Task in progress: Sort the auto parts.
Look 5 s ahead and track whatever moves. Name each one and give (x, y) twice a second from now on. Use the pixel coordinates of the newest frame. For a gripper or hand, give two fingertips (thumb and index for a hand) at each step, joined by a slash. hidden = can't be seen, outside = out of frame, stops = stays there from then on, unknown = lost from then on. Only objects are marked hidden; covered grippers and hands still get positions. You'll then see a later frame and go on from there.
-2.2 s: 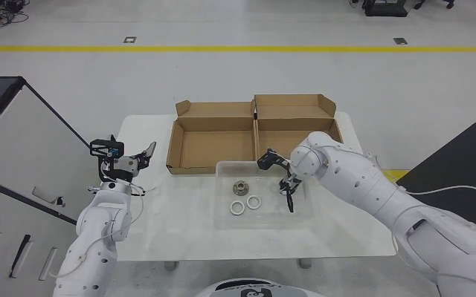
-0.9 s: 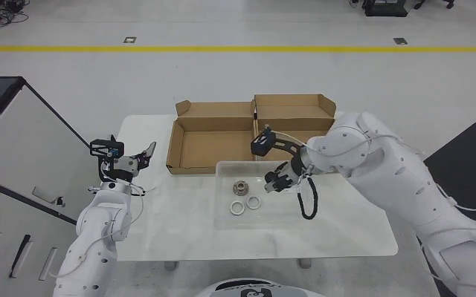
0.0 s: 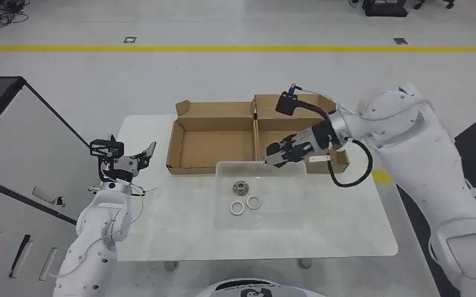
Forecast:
small silver bolt: (266, 164) (281, 169) (327, 175) (359, 172) (359, 167) (332, 176) (303, 167) (288, 158) (325, 175) (322, 175) (311, 166)
robot's right gripper: (267, 160)/(267, 160) (272, 164)/(272, 164) (319, 167)/(318, 167) (364, 164)/(363, 164) (363, 160)/(362, 160) (291, 161)/(290, 161) (352, 161)/(351, 162) (278, 154)/(277, 154) (311, 169)/(309, 170) (311, 169)/(309, 170) (300, 168)/(299, 168)

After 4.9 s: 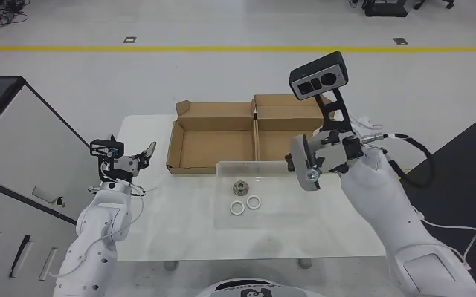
small silver bolt: (312, 175) (305, 127) (295, 105) (294, 107) (297, 121) hidden hidden hidden hidden hidden hidden
robot's right gripper: (300, 169)/(299, 169) (299, 125)/(298, 125) (291, 101)/(291, 101) (296, 108)/(296, 109) (300, 119)/(300, 119) (300, 123)/(301, 123) (290, 132)/(291, 132) (290, 141)/(290, 141) (297, 148)/(297, 147) (298, 150)/(298, 150) (297, 152)/(298, 152)

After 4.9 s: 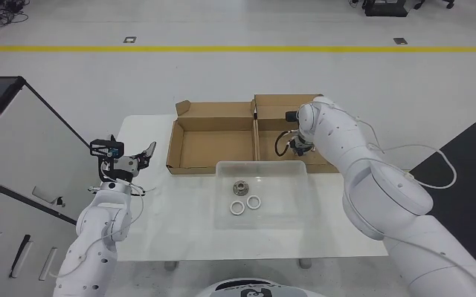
passerby's hand: outside outside outside outside outside outside (324, 3)/(326, 7) (222, 20)/(223, 27) (140, 21)/(142, 29) (58, 23)/(60, 31) outside
robot's left gripper: (109, 138)/(157, 145) (109, 138)/(157, 145) (109, 138)/(157, 145) (109, 138)/(157, 145) (109, 138)/(157, 145) (109, 138)/(157, 145) (109, 138)/(157, 145) (109, 138)/(157, 145) (109, 138)/(157, 145) (115, 121)/(165, 139) (162, 110)/(194, 153)
robot's right gripper: (298, 152)/(298, 152) (290, 151)/(304, 150) (278, 133)/(309, 134) (270, 118)/(302, 123) (268, 116)/(295, 123) (284, 125)/(303, 136) (319, 130)/(306, 147) (358, 133)/(321, 152) (373, 137)/(327, 154) stops

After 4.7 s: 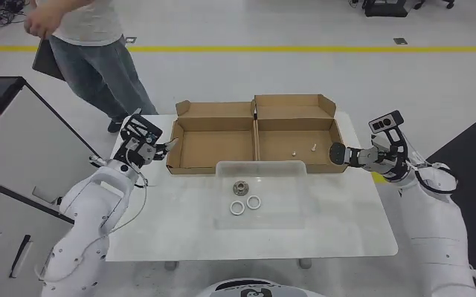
robot's left gripper: (134, 110)/(179, 142) (177, 112)/(202, 157) (214, 118)/(223, 166) (236, 132)/(241, 179) (237, 148)/(241, 195) (237, 148)/(241, 194) (249, 152)/(250, 198) (258, 160)/(254, 202) (258, 173)/(256, 203) (258, 182)/(256, 201) (256, 187)/(254, 203)

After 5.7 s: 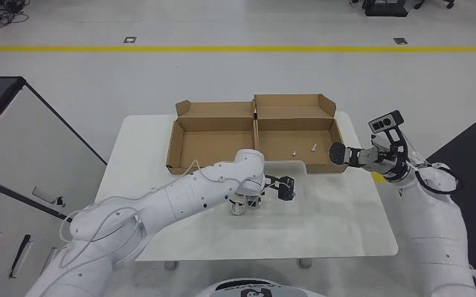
white ring: (254, 202) (255, 203) (256, 203) (260, 195) (254, 185) (251, 176) (245, 166) (226, 147) (215, 140) (207, 142) (181, 143)
robot's left gripper: (256, 191)/(254, 203) (256, 192)/(255, 204) (256, 197)/(256, 198) (260, 190)/(259, 191) (253, 176)/(253, 177) (254, 174)/(254, 174) (247, 160)/(247, 161) (225, 139)/(225, 140) (224, 128)/(224, 129) (212, 130)/(212, 131) (188, 129)/(187, 130)

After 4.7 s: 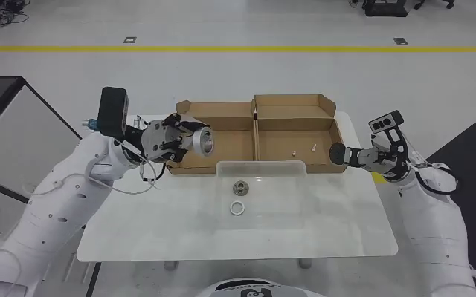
white ring: (204, 142) (165, 144) (148, 150) (161, 163) (115, 156) (117, 158) (119, 160) (123, 158) (168, 142) (235, 127) (255, 118)
passerby's hand: outside outside outside outside outside outside outside (159, 37)/(155, 42) (199, 37)/(193, 40) outside outside
robot's left gripper: (209, 129)/(209, 130) (162, 128)/(161, 130) (169, 137)/(168, 138) (169, 145)/(168, 147) (126, 135)/(125, 136) (153, 146)/(152, 148) (131, 140)/(131, 141) (131, 141)/(131, 143) (181, 121)/(181, 122) (249, 104)/(249, 105) (266, 98)/(266, 99)

